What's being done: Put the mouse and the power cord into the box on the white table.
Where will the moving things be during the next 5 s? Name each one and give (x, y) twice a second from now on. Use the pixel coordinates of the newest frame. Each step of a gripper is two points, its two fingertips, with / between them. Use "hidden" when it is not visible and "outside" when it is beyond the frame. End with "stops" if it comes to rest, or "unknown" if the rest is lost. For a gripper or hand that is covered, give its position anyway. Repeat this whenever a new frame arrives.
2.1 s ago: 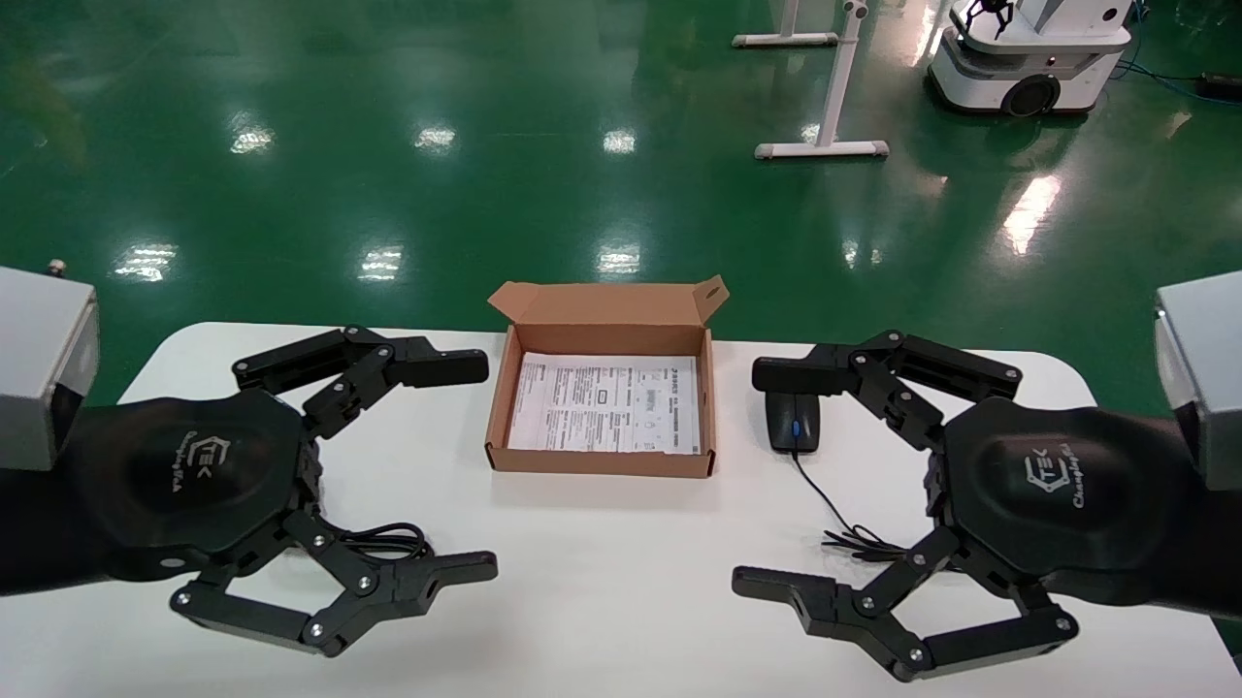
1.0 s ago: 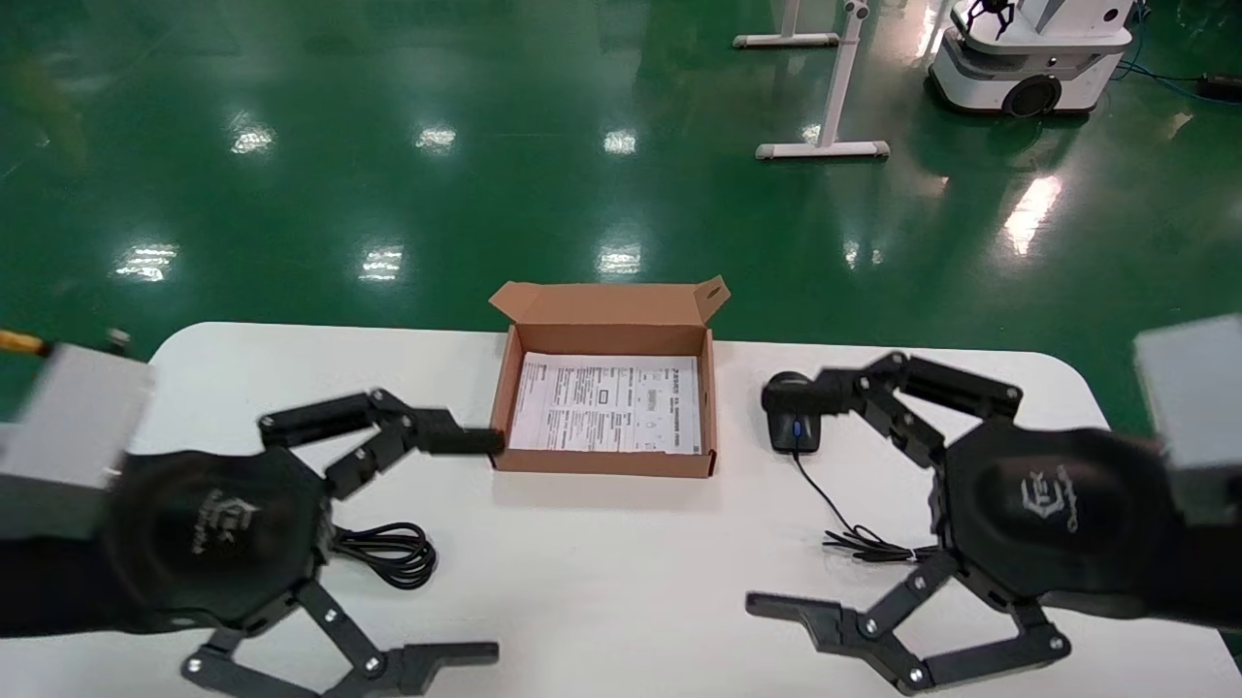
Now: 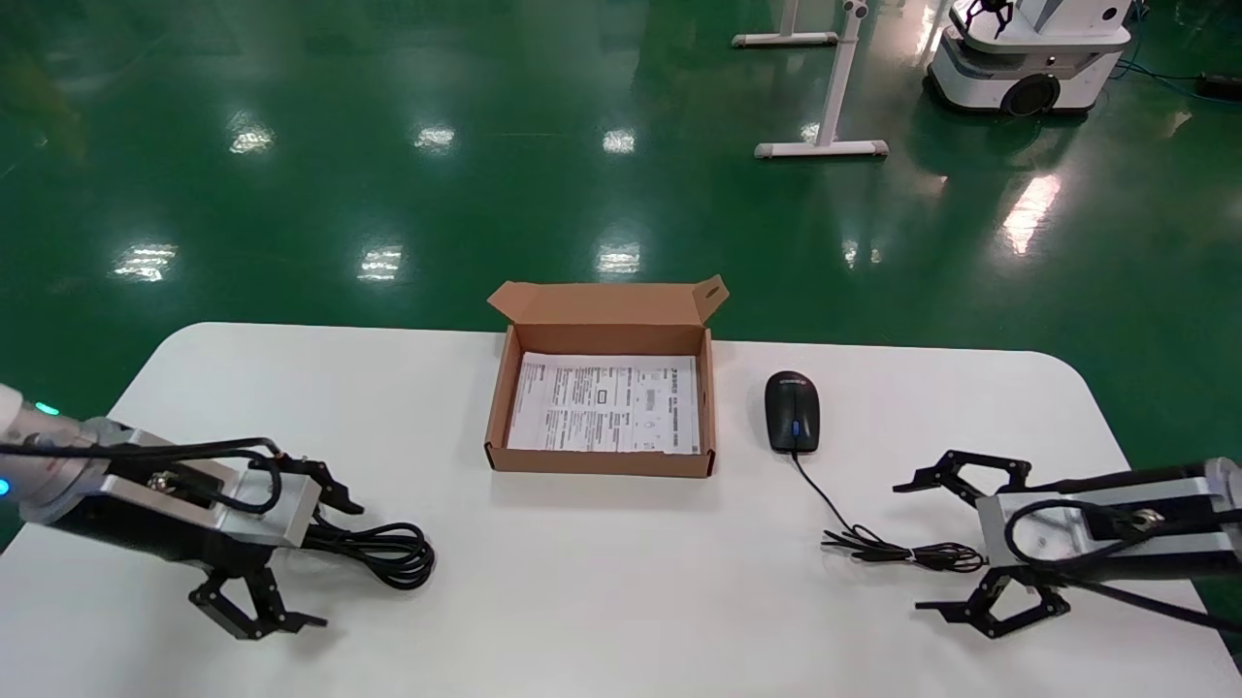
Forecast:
black wired mouse: (792, 413) (792, 413) (792, 413) (786, 405) (780, 397) (776, 380) (763, 285) (699, 297) (636, 308) (572, 320) (571, 323)
coiled black power cord: (349, 547) (349, 547) (349, 547) (349, 547) (349, 551) (369, 458) (359, 124) (366, 142) (373, 160) (380, 178) (382, 193)
robot's left gripper: (321, 607)/(355, 519) (304, 589)/(339, 507) (305, 590)/(337, 513) (318, 578)/(341, 524) (332, 560)/(341, 539) (351, 441)/(353, 432) (351, 173)/(350, 163) (355, 157)/(354, 146) (359, 184)/(358, 174) (367, 198)/(367, 188) (369, 211)/(369, 202)
robot's right gripper: (927, 587)/(909, 495) (929, 565)/(915, 481) (925, 561)/(913, 484) (916, 548)/(907, 496) (909, 529)/(906, 510) (899, 384)/(900, 377) (806, 177)/(808, 170) (665, 268)/(666, 260) (649, 309)/(649, 302) (661, 326)/(661, 319) (669, 341)/(669, 334)

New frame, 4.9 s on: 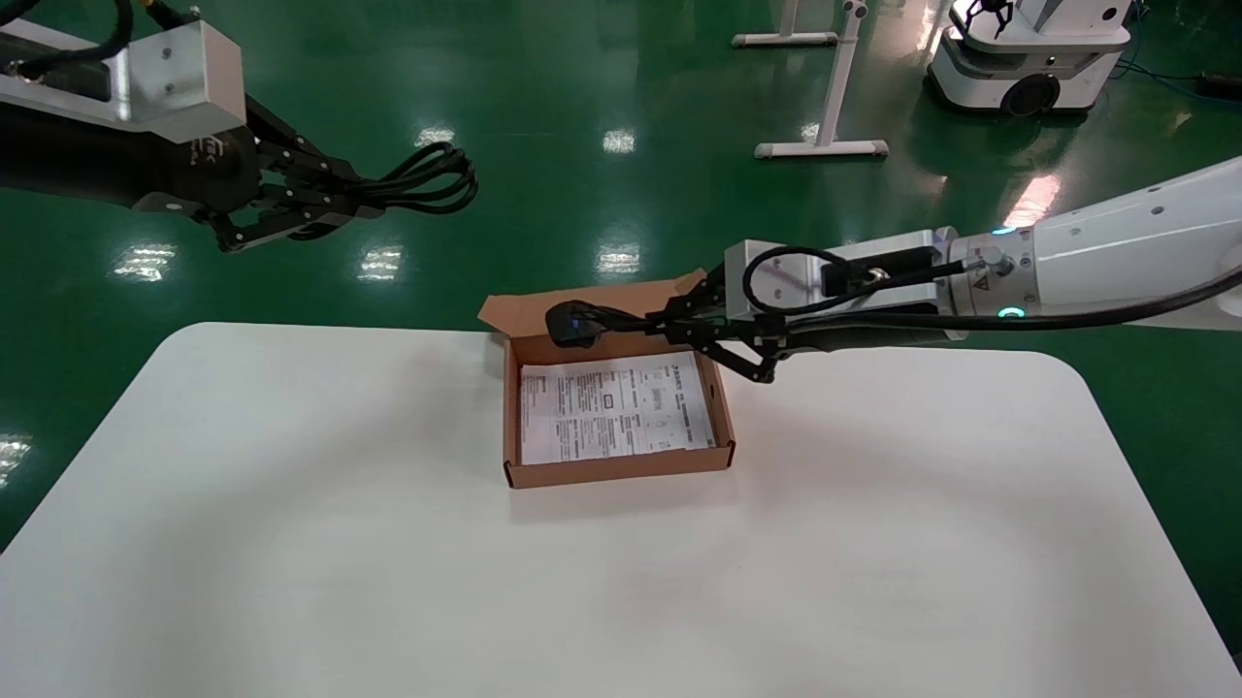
black wired mouse: (571, 324) (572, 322) (584, 320) (594, 432) (609, 432) stops
coiled black power cord: (380, 190) (386, 205) (396, 223) (404, 235) (382, 248) (375, 262) (417, 277) (557, 304) (614, 318) (620, 349) (638, 384)
robot's left gripper: (368, 209)/(367, 199) (374, 223)/(374, 213) (383, 239)/(383, 230) (387, 253)/(387, 243) (369, 265)/(369, 255) (365, 278)/(365, 269) (414, 291)/(413, 282) (563, 319)/(562, 310) (608, 331)/(608, 323) (615, 359)/(615, 352) (625, 369)/(623, 350)
robot's right gripper: (667, 337)/(667, 330) (671, 315)/(671, 308) (676, 287)/(676, 280) (648, 372)/(648, 365) (613, 405)/(612, 398) (612, 398)/(612, 392) (639, 370)/(637, 355) (799, 275)/(803, 231) (873, 292)/(883, 217) (860, 300)/(873, 216) (838, 300)/(857, 214)

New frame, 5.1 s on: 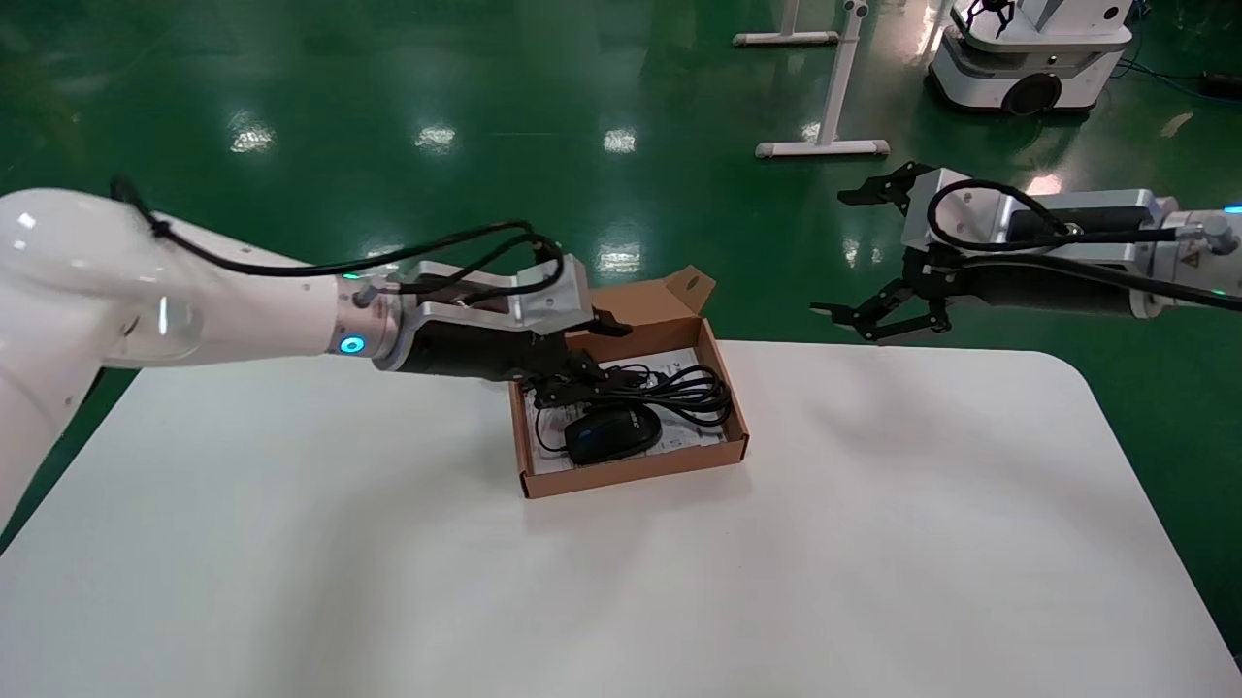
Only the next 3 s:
robot's left gripper: (628, 370)/(626, 347) (627, 377)/(613, 320) (585, 392)/(562, 304) (514, 458)/(498, 334) (456, 566)/(460, 400) (460, 557)/(461, 394) (463, 551)/(463, 390)
robot's right gripper: (830, 302)/(851, 215) (796, 320)/(825, 230) (776, 360)/(807, 259) (770, 454)/(792, 327) (776, 570)/(782, 405) (776, 561)/(783, 399) (775, 555)/(783, 396)

